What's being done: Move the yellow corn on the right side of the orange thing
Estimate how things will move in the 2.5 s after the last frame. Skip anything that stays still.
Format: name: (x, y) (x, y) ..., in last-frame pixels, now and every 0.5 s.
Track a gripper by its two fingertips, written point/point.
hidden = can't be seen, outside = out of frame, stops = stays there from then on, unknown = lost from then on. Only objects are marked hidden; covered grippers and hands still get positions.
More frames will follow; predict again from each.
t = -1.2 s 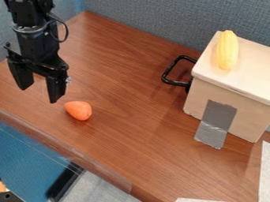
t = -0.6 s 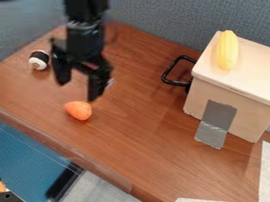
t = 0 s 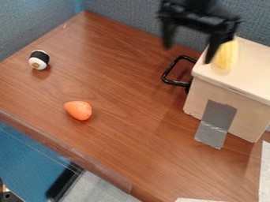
yellow corn: (227, 50) (227, 50) (227, 50) (230, 52) (204, 64) (161, 95)
robot gripper: (167, 48)/(208, 63) (205, 44)/(244, 54) (214, 53)/(249, 62) (214, 61)/(241, 68) (186, 72)/(214, 80) (145, 102)/(172, 112)

